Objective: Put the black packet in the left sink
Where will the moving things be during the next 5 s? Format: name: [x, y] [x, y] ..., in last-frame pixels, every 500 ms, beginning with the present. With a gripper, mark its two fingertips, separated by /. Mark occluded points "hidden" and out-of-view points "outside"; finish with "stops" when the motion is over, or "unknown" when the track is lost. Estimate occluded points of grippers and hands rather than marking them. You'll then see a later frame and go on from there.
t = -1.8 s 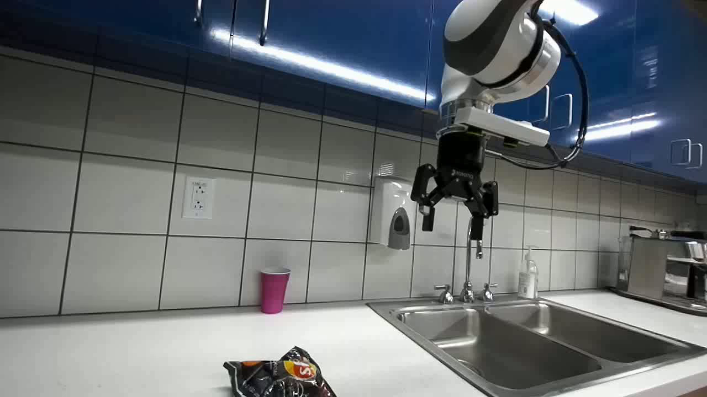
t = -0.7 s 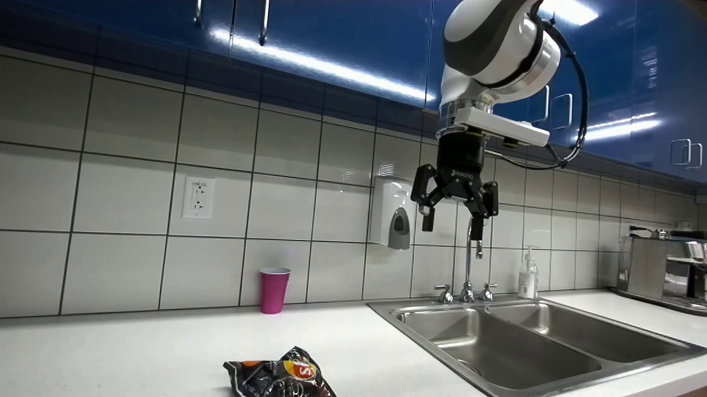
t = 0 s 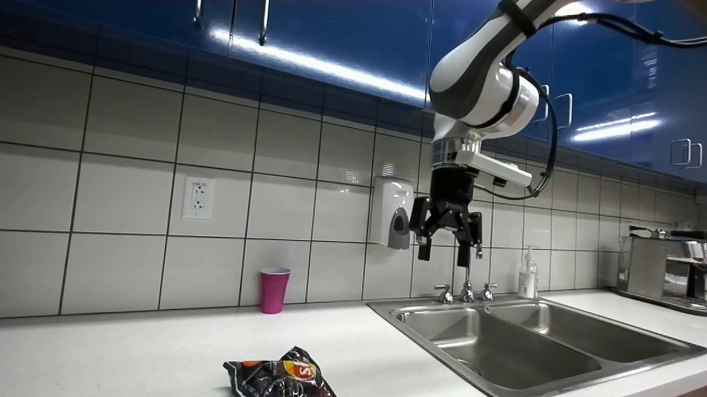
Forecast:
gripper: [461, 266]/[427, 261] [421, 285]/[397, 281] [381, 286]/[369, 283] [355, 296]/[353, 295] [334, 316]/[339, 317] [317, 336]/[327, 343] [291, 352]/[303, 364] [281, 367]/[292, 383] [280, 364]/[291, 380] [277, 352]/[288, 367] [281, 351]/[291, 367]

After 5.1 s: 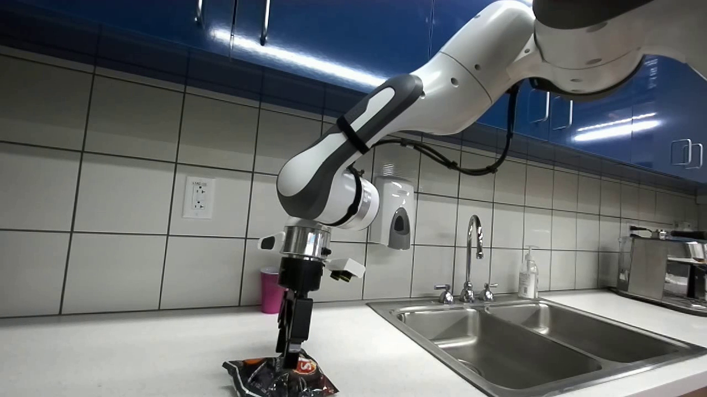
black snack packet: [281, 379] [281, 379] [282, 378] [286, 371] [310, 332] [362, 307] [420, 320] [479, 327] [518, 334] [519, 350] [506, 366]
gripper: [281, 352]/[292, 367] [284, 358]/[292, 370] [286, 367]/[288, 369] [290, 362]/[290, 362] [311, 319]/[311, 319] [363, 297]/[362, 297] [420, 309]/[420, 309] [480, 321]/[479, 321] [524, 324]/[523, 324] [519, 341]/[518, 341] [503, 357]/[503, 357]

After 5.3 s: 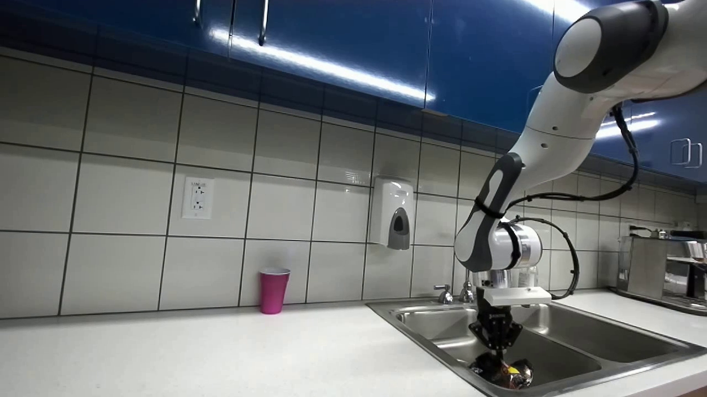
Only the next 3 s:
black snack packet: [502, 373] [513, 386] [512, 393] stops
gripper: [499, 365]/[499, 365] [510, 381]/[510, 381] [514, 391]/[514, 391] [516, 384]/[506, 385] [504, 337]/[476, 339] [486, 303]/[454, 304] [473, 305]/[438, 306]

